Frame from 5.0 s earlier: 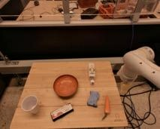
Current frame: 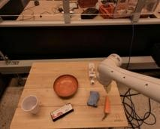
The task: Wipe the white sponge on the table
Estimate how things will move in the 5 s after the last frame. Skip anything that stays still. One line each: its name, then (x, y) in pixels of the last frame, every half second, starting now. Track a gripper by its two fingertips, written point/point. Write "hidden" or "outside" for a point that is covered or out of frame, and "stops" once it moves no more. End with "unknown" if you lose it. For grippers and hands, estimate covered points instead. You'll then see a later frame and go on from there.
blue sponge: (94, 99) (93, 99) (92, 99) (91, 99) (90, 99) (89, 99) (88, 98) (87, 98) (86, 98) (85, 98) (84, 98)
robot's right gripper: (109, 92)/(95, 80) (106, 92)/(92, 80) (104, 92)/(89, 82) (103, 93)/(87, 84) (102, 95)/(87, 87) (102, 97)/(87, 89) (102, 98)/(87, 90) (101, 99)/(86, 91) (96, 100)/(90, 96) (93, 99)/(91, 98) (90, 99)/(88, 98)

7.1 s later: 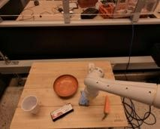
blue sponge: (84, 98) (84, 98) (84, 98) (84, 98) (84, 98) (84, 98) (84, 98) (84, 98) (86, 98) (88, 99) (91, 100)
robot's right gripper: (91, 99)/(89, 99) (92, 100)/(89, 99) (104, 96)/(91, 93) (104, 90)/(89, 89) (102, 91)/(87, 90) (99, 94)/(82, 93) (94, 98)/(78, 96) (93, 99)/(78, 96) (88, 98)/(83, 97) (91, 99)/(89, 98) (94, 100)/(92, 99)

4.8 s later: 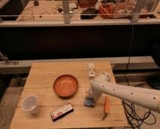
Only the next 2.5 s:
blue sponge: (90, 99) (91, 100) (93, 101) (94, 101) (96, 100) (98, 99)
robot's right gripper: (93, 100)/(91, 99) (94, 100)/(92, 99) (96, 101)/(93, 100) (105, 104)/(101, 102) (103, 104)/(100, 102) (102, 101)/(99, 99)

